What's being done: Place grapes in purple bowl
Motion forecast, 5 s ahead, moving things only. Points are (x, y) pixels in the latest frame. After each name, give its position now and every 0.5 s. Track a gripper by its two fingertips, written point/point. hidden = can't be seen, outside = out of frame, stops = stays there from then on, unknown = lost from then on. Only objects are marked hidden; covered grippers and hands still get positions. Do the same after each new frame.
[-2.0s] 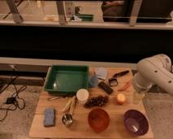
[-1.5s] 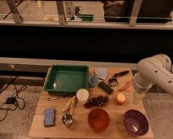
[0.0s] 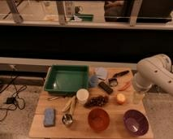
robot's right gripper: (136, 101)/(131, 81) (136, 101)/(131, 81) (136, 101)/(131, 81) (134, 102)/(129, 82) (130, 104)/(124, 83) (119, 103)/(112, 83) (115, 101)/(108, 81) (108, 103)/(102, 84) (106, 101)/(100, 83) (105, 104)/(98, 87) (103, 104)/(96, 88)

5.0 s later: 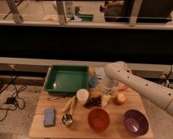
bunch of dark grapes: (97, 101) (97, 101) (97, 101) (97, 101) (99, 101) (101, 100) (107, 98) (109, 95) (115, 92) (122, 91) (130, 93)
robot's right gripper: (103, 104)/(96, 88) (102, 105)/(95, 89) (103, 105)/(96, 91) (102, 102)/(99, 95) (101, 99)/(101, 97) (103, 97)/(103, 95) (107, 93)/(106, 91) (110, 89)/(109, 88) (116, 87)/(115, 85) (124, 86)/(123, 84) (132, 87)/(132, 85)

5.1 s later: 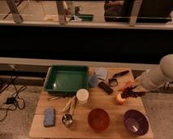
bunch of dark grapes: (131, 93) (137, 96) (142, 103) (144, 109) (142, 113) (137, 116) (132, 119) (128, 119) (130, 113) (133, 111) (135, 112)
robot's right gripper: (135, 87)/(134, 85) (141, 90)/(141, 87) (148, 97)/(147, 95) (151, 105)/(150, 102) (149, 109)/(147, 107) (143, 113)/(141, 111) (137, 115)/(135, 112) (131, 114)/(129, 111) (132, 108)/(131, 105) (136, 105)/(134, 103) (138, 106)/(137, 104)

